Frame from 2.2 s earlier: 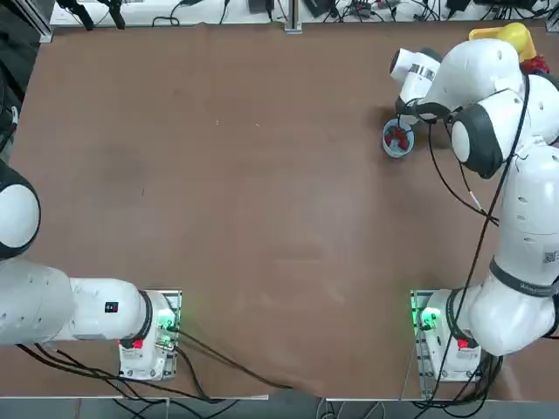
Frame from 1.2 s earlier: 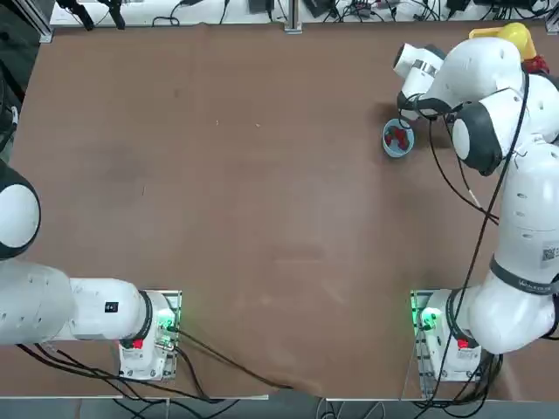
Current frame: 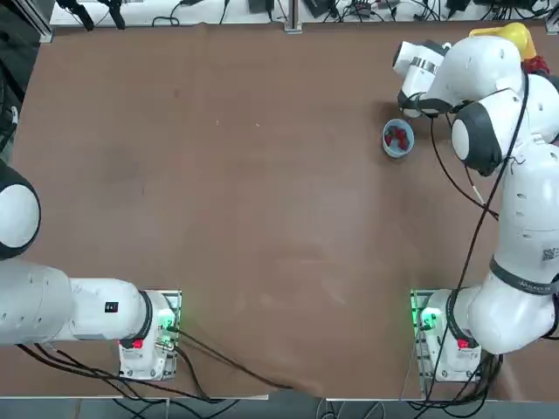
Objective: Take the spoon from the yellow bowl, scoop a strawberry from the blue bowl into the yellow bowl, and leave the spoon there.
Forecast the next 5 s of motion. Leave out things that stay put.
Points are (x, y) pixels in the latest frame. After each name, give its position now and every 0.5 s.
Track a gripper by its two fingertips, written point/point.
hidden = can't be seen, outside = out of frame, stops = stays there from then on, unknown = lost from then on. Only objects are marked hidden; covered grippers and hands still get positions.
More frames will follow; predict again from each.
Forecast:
right gripper: (473, 120)/(476, 115) (473, 123)/(476, 118) (473, 127)/(476, 121) (474, 130)/(477, 125) (474, 133)/(477, 127) (473, 136)/(478, 125) (471, 140)/(480, 122) (465, 133)/(479, 110) (464, 113)/(482, 92) (463, 94)/(485, 73) (463, 66)/(489, 49)

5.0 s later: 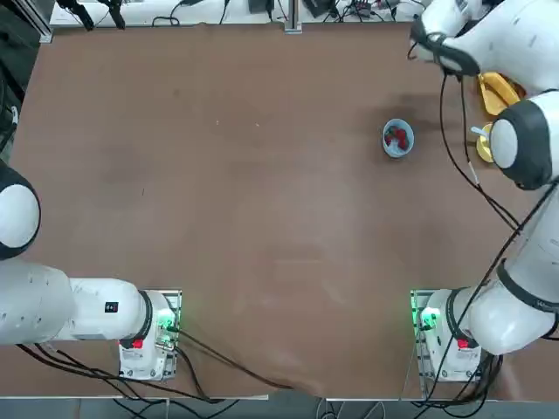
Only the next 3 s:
right gripper: (463, 66)/(489, 49) (466, 59)/(496, 44) (475, 43)/(507, 35) (481, 29)/(515, 25) (479, 22)/(513, 18) (482, 20)/(516, 17) (486, 25)/(520, 24)

